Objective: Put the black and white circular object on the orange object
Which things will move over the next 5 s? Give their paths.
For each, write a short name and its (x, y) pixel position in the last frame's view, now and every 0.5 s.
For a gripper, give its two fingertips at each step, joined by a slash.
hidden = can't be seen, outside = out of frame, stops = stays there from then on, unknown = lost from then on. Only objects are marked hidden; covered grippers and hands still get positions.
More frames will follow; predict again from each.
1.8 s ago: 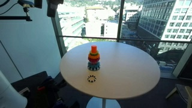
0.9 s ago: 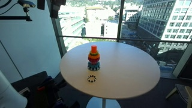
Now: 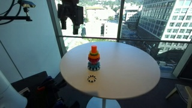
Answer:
gripper: (74, 35)/(64, 30) (83, 45)/(73, 41) (87, 55)/(77, 50) (87, 57)/(77, 52) (90, 60)/(81, 54) (94, 66)/(86, 60) (95, 73)/(87, 67) (95, 78)/(87, 72) (96, 81)/(88, 75) (96, 82)/(89, 76) (96, 82)/(90, 77)

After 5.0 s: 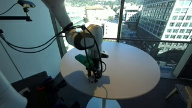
black and white striped ring: (92, 79) (95, 77) (97, 67) (98, 57) (99, 47) (97, 44) (96, 45) (95, 46) stops
gripper: (96, 82)/(90, 77) (98, 79)/(92, 75) (100, 70)/(95, 66) (102, 59)/(96, 56) (102, 49)/(97, 46) (100, 45)/(95, 42) (98, 46)/(93, 43) (97, 48)/(92, 45) stops

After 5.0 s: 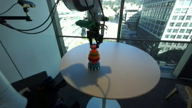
black and white striped ring: (94, 47) (94, 47) (94, 47) (94, 47) (94, 47) (94, 47) (94, 47) (94, 47) (94, 48) (94, 50) (94, 51)
gripper: (97, 48)/(91, 45) (97, 48)/(89, 44) (97, 46)/(90, 42) (96, 45)/(89, 40) (96, 44)/(88, 40) (96, 45)/(88, 41) (96, 45)/(89, 40) (96, 44)/(88, 39) (94, 44)/(86, 39) stops

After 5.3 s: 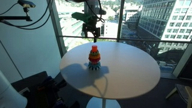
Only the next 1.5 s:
gripper: (94, 42)/(87, 38) (88, 43)/(80, 39) (77, 37)/(69, 35) (69, 29)/(62, 27)

